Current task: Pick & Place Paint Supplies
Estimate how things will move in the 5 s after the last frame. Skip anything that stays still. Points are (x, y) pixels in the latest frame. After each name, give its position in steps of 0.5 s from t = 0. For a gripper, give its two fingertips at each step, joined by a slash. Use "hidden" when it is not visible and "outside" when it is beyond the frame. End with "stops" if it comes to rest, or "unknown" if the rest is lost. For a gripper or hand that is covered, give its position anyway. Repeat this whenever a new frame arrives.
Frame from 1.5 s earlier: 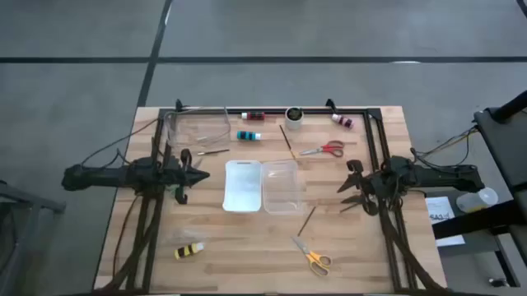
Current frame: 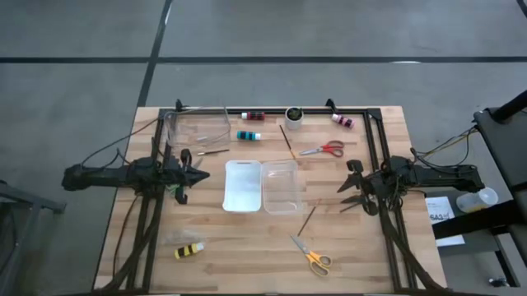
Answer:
robot's right gripper: (341, 202)/(338, 194) (341, 202)/(338, 193) (336, 192)/(334, 183) (336, 191)/(333, 183) (334, 172)/(333, 165) (338, 163)/(338, 155) (310, 160)/(312, 152) (275, 148)/(275, 139) (259, 138)/(260, 130) (249, 133)/(251, 126) (249, 139)/(250, 128)

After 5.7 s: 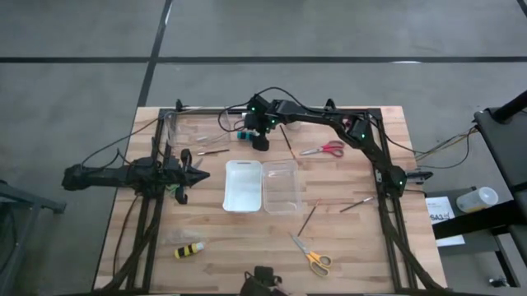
robot's right gripper: (251, 140)/(252, 129) (253, 142)/(254, 131) (254, 142)/(255, 133) (254, 139)/(254, 135) (254, 139)/(254, 135) (255, 139)/(255, 135) (255, 138)/(256, 135) (255, 137)/(255, 134) (255, 136)/(256, 132) (259, 137)/(259, 134) (267, 138)/(268, 135)

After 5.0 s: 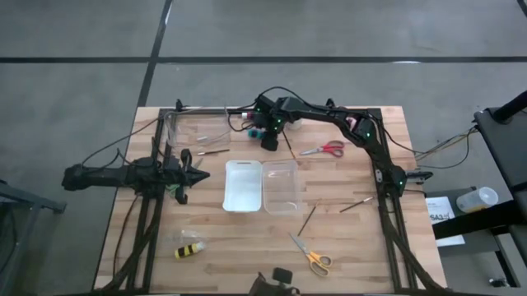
teal paint bottle: (259, 135) (263, 140) (267, 144) (272, 146) (274, 148) (273, 149) stops
robot's right gripper: (267, 138)/(268, 135) (271, 145)/(272, 141) (279, 149)/(280, 146) (284, 152)/(285, 148) (283, 152)/(284, 149) (282, 152)/(283, 149) (282, 153)/(283, 149) (279, 156)/(281, 148) (279, 158)/(278, 145) (280, 158)/(280, 149) (280, 156)/(279, 152)

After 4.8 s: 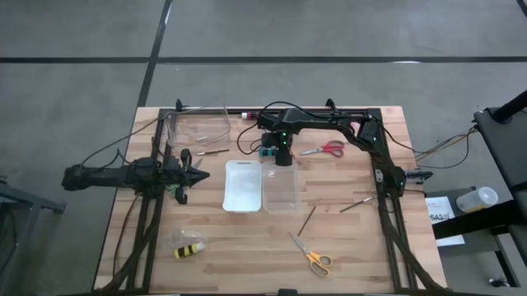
robot's right gripper: (280, 156)/(279, 151) (279, 156)/(279, 151) (278, 147)/(278, 141) (275, 149)/(275, 143) (274, 147)/(274, 141) (274, 149)/(274, 138) (273, 151)/(273, 140) (276, 154)/(277, 144) (276, 152)/(276, 146) stops

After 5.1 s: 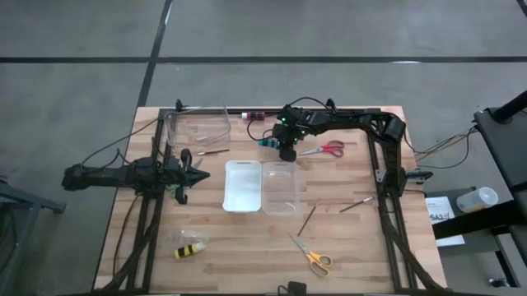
teal paint bottle: (269, 143) (266, 140) (254, 163) (243, 173) (244, 176) stops
robot's right gripper: (276, 148)/(276, 143) (273, 145)/(273, 140) (260, 171)/(261, 165) (252, 177)/(253, 172) (253, 182)/(253, 175) (251, 181)/(251, 174) (249, 181)/(250, 174) (251, 171)/(252, 163) (254, 152)/(255, 140) (264, 118)/(267, 106) (263, 109)/(265, 97)

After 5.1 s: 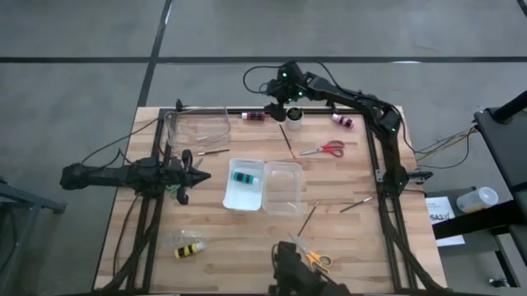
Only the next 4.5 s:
red paint bottle: (253, 116) (253, 116) (253, 116) (253, 117) (253, 118) (253, 118) (253, 117) (252, 121) (250, 128) (248, 136)
robot's right gripper: (263, 109)/(265, 98) (255, 113)/(256, 103) (255, 118)/(256, 108) (258, 122)/(259, 112) (259, 124)/(260, 115) (259, 124)/(260, 115) (259, 121)/(260, 117) (259, 120)/(260, 116) (261, 116)/(262, 112) (258, 140)/(258, 135)

